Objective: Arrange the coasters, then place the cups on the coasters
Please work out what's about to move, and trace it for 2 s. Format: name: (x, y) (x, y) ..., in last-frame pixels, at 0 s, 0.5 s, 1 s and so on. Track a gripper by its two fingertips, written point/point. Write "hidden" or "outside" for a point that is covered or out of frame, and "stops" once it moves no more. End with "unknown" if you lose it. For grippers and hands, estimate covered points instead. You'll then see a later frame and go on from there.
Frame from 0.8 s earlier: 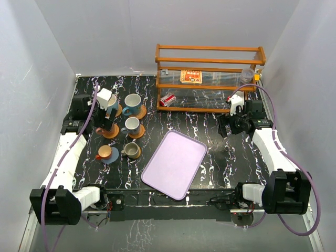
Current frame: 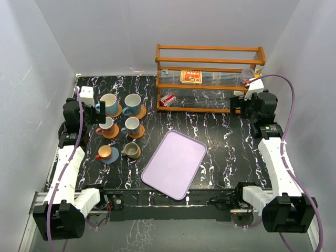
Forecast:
robot's left gripper: (81, 109)/(103, 110) (85, 99)/(106, 102) (85, 96)/(107, 100) (84, 100)/(106, 104) (85, 101)/(106, 106)
robot's right gripper: (232, 106)/(254, 103) (235, 97)/(257, 95) (229, 100)/(250, 95) (231, 105)/(252, 99) (230, 107)/(252, 100)

